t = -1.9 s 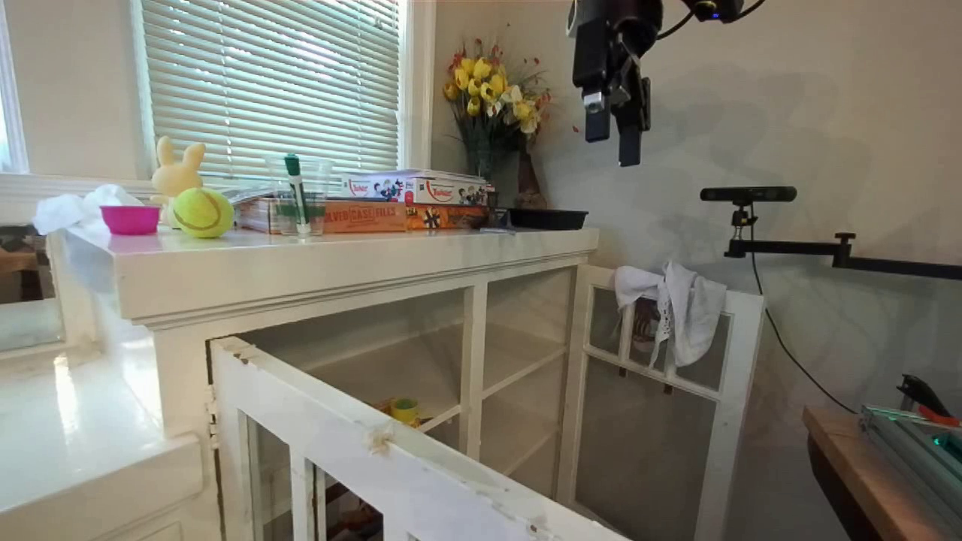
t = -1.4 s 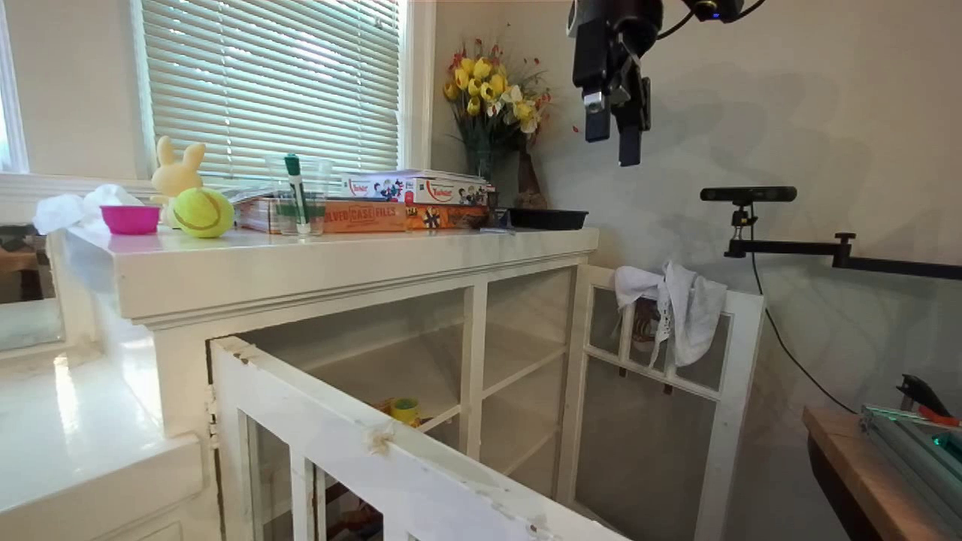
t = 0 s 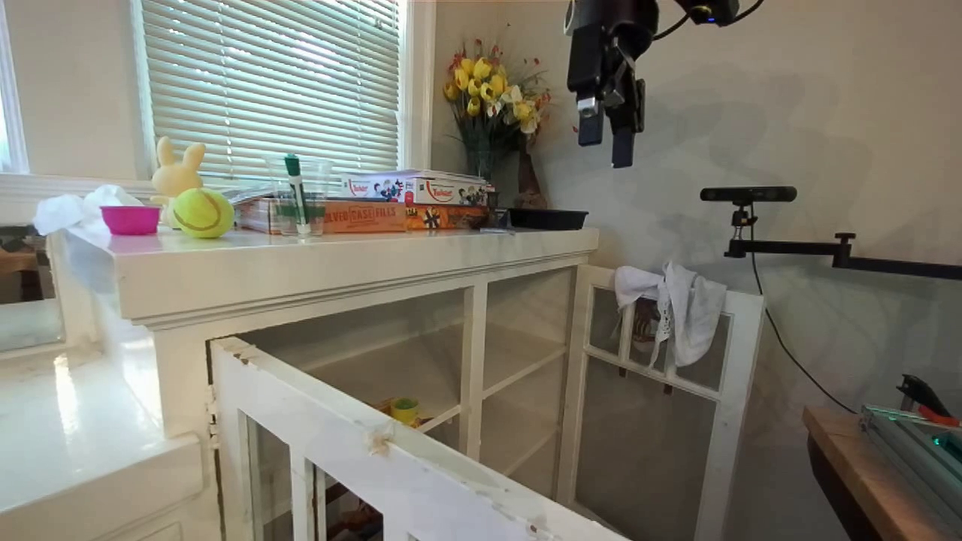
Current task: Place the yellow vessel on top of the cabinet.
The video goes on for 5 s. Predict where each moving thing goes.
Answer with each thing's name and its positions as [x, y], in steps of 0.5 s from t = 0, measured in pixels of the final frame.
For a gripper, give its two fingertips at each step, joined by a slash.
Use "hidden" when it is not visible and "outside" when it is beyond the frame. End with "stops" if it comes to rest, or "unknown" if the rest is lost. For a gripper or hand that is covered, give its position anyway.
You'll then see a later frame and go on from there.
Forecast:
gripper: [621, 166]/[592, 147] [596, 205]/[565, 196] [569, 248]/[536, 248] [559, 286]/[526, 294] [565, 310]/[533, 322] [567, 321]/[534, 334] [556, 359]/[524, 376] [523, 374]/[494, 400] [520, 377]/[491, 403] [518, 394]/[485, 418] [501, 409]/[471, 439]

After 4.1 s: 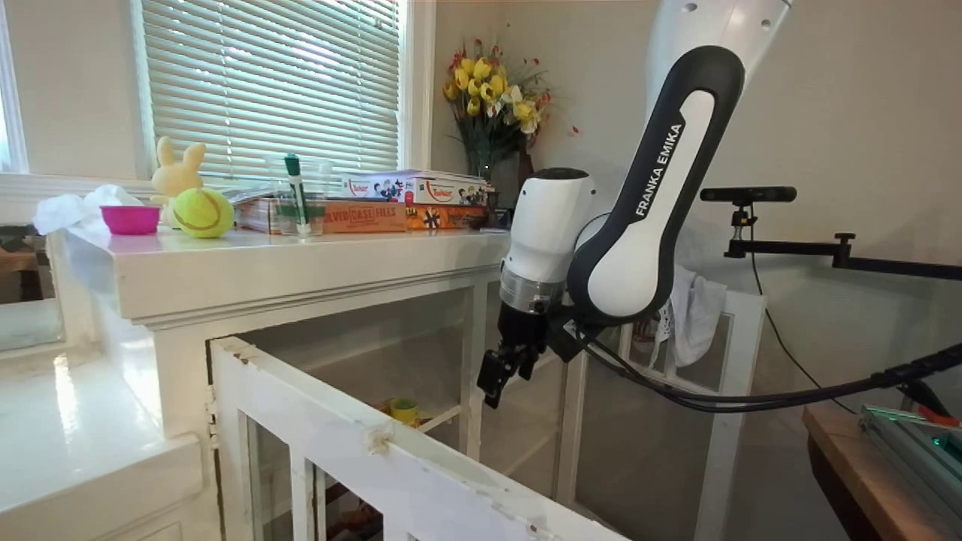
gripper: [521, 378]/[491, 404] [513, 400]/[481, 424] [495, 411]/[466, 442] [475, 411]/[446, 444] [473, 405]/[441, 432] [471, 392]/[436, 408] [468, 390]/[433, 403] [447, 384]/[414, 400] [434, 384]/[402, 404] [430, 390]/[400, 412] [417, 389]/[386, 411]

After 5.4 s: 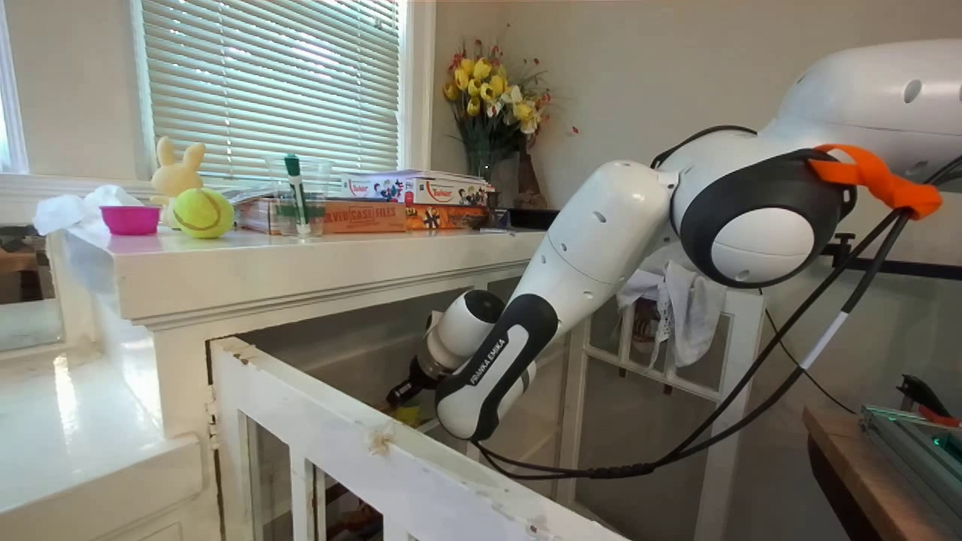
small yellow cup: [407, 413] [412, 413] [413, 413] [413, 413] [413, 413] [411, 413] [411, 415] [424, 412] [445, 405] [454, 406] [451, 438]
gripper: [413, 391]/[392, 406] [422, 392]/[397, 410] [427, 391]/[397, 412] [428, 395]/[404, 410] [426, 396]/[405, 408] [417, 401]/[397, 415] [414, 411]/[392, 423] [424, 423]/[400, 435] [452, 413]/[428, 422] [470, 368]/[446, 373] [467, 437]/[441, 446]

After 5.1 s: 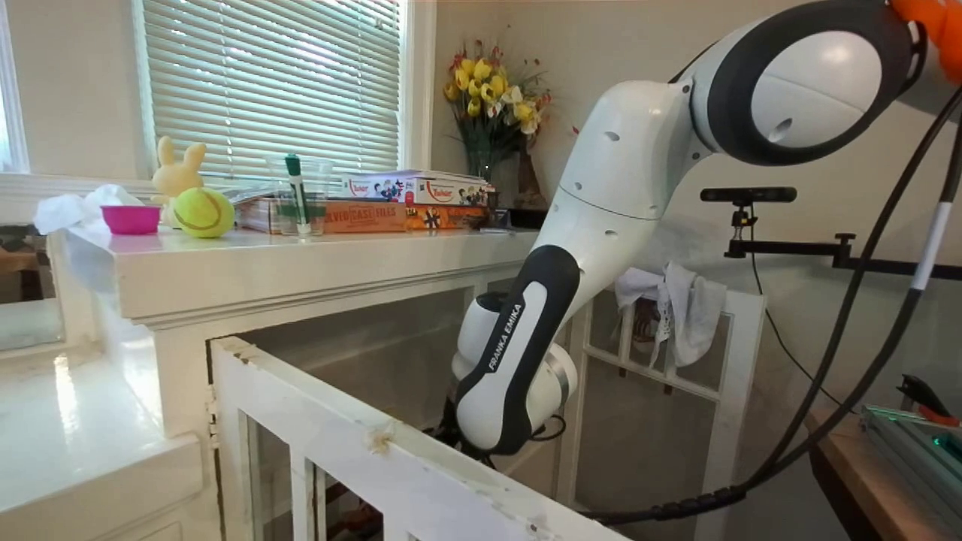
small yellow cup: [446, 457] [440, 497] [443, 501] [461, 530] [483, 508] [485, 456] [480, 398] [479, 397] [476, 384] [476, 334] [477, 274]
gripper: [462, 456]/[436, 467] [449, 499]/[421, 514] [451, 501]/[423, 516] [465, 537]/outside [492, 510]/[465, 531] [495, 427]/[468, 440] [492, 381]/[464, 388] [493, 387]/[465, 394] [483, 378]/[456, 387] [495, 321]/[470, 328] [494, 261]/[469, 266]

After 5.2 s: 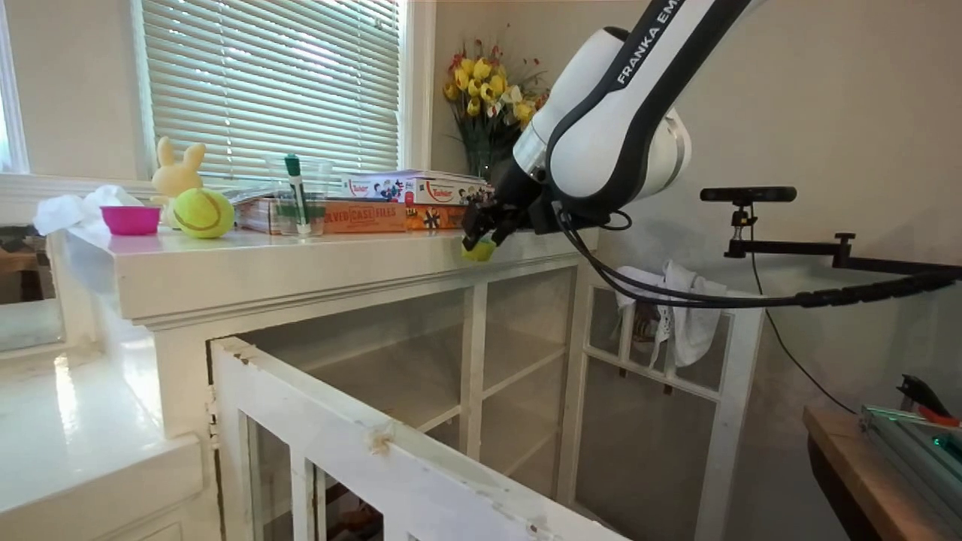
small yellow cup: [478, 249] [478, 230] [478, 211] [478, 195] [477, 192] [462, 195] [454, 207] [453, 215] stops
gripper: [491, 241]/[466, 245] [485, 197]/[459, 198] [477, 185]/[451, 184] [499, 188]/[474, 188] [507, 187]/[482, 187] [476, 188]/[450, 187] [464, 204]/[438, 204] [469, 209]/[445, 211] [465, 211]/[441, 213] stops

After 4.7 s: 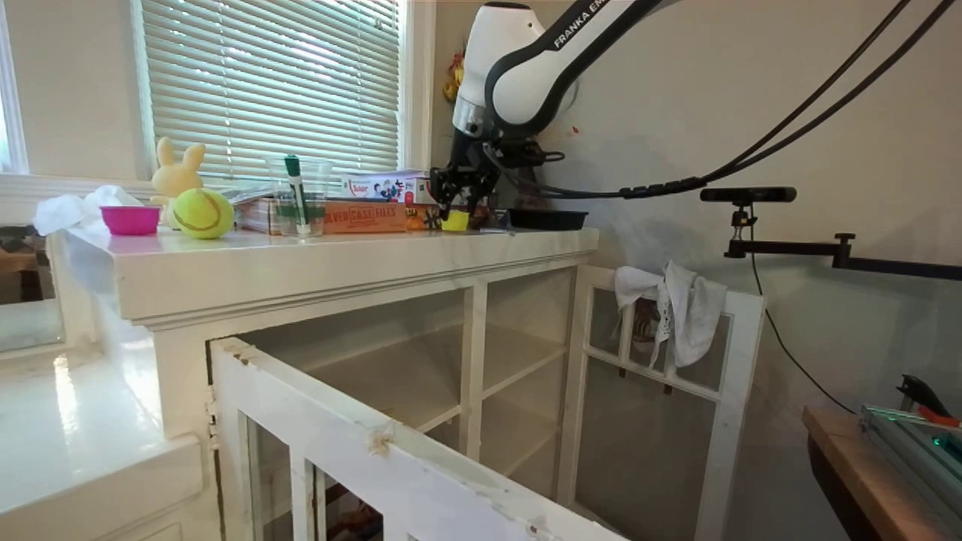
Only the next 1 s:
gripper: [468, 213]/[444, 217] [468, 215]/[443, 219] [467, 168]/[429, 168]

